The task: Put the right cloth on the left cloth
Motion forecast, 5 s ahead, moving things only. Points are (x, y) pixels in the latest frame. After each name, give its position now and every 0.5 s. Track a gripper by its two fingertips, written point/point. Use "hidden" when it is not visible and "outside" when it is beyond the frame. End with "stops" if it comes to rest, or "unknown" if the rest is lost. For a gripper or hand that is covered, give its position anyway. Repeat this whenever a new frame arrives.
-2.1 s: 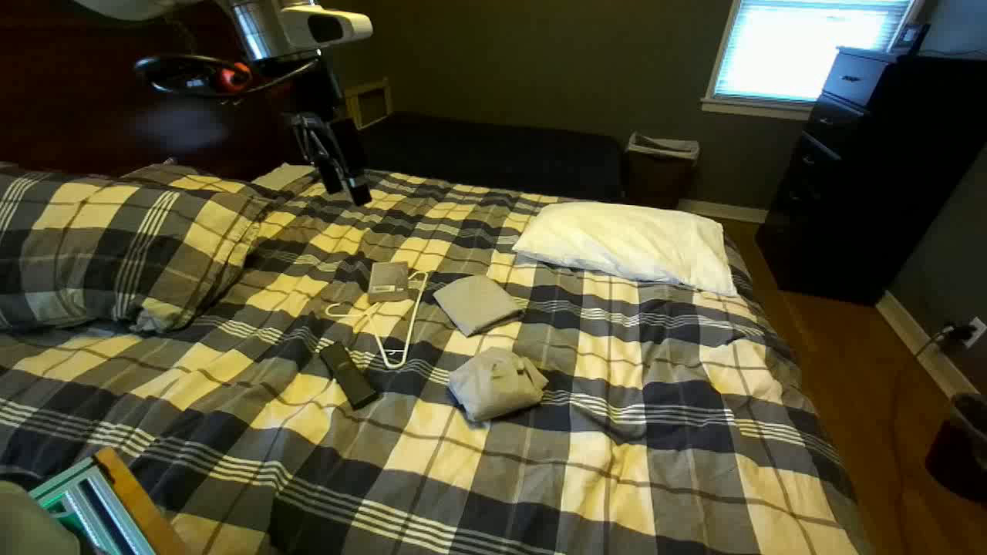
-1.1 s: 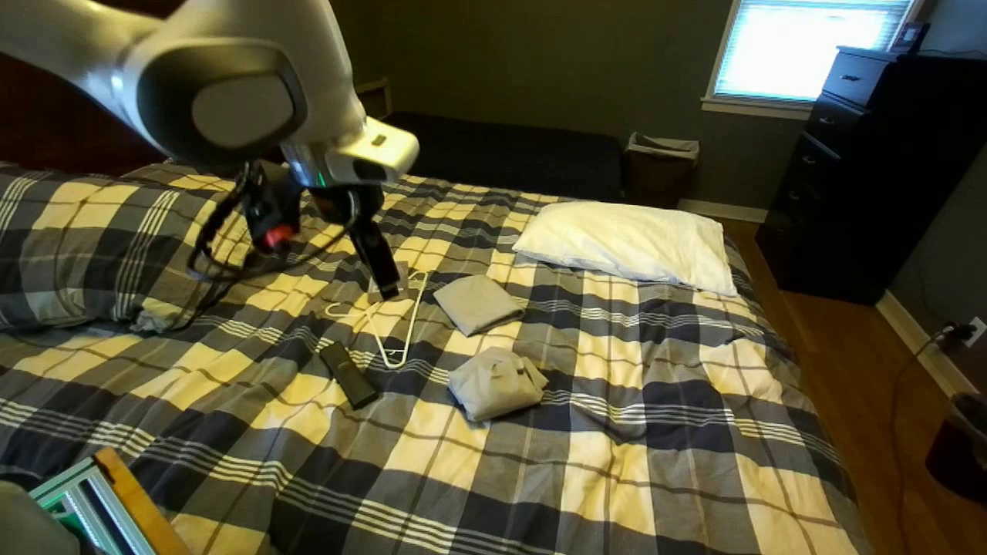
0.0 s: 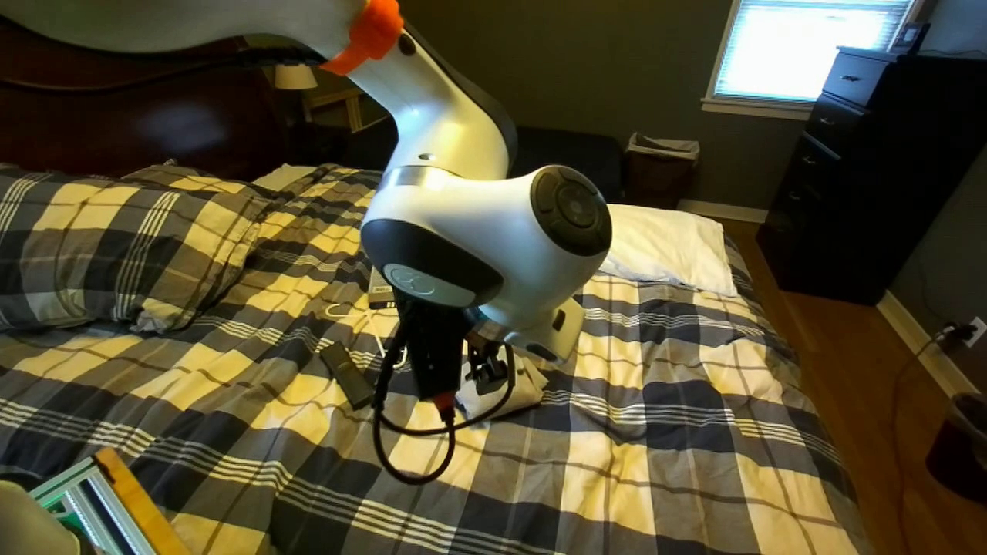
bunched grey cloth: (497, 384) (497, 384) (497, 384) (497, 384) (497, 384) (496, 384) (492, 379) (498, 332) (499, 262) (499, 238) (487, 250)
gripper: (471, 376)/(453, 318) (462, 374)/(449, 317) (478, 403)/(473, 351) (509, 418)/(505, 372) (517, 419)/(511, 376) (516, 409)/(510, 370) (511, 393)/(508, 377) (516, 320)/(514, 315) (512, 261)/(509, 256) (518, 222)/(516, 218) (494, 229)/(494, 224)

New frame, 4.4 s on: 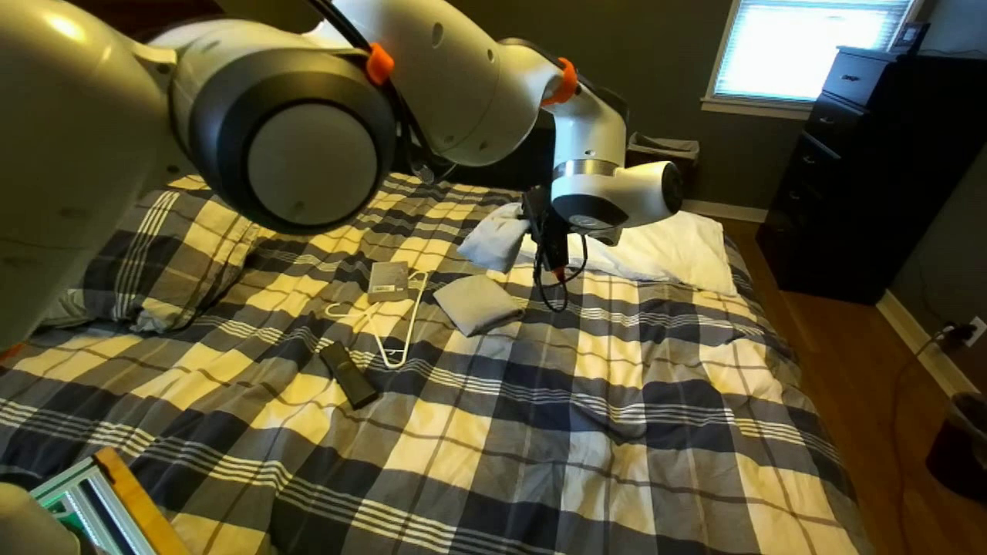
bunched grey cloth: (501, 236) (489, 247) (477, 259) (467, 269) (467, 272) (468, 279) (469, 289) (470, 299) (470, 304) stops
gripper: (518, 231)/(516, 226) (498, 223)/(498, 218) (490, 255)/(490, 251) (479, 270)/(480, 266) (482, 271)/(483, 267) (492, 273)/(494, 269) (480, 284)/(483, 282) (486, 305)/(498, 296) (514, 305)/(539, 291) (488, 289)/(508, 270) (467, 307)/(485, 288)

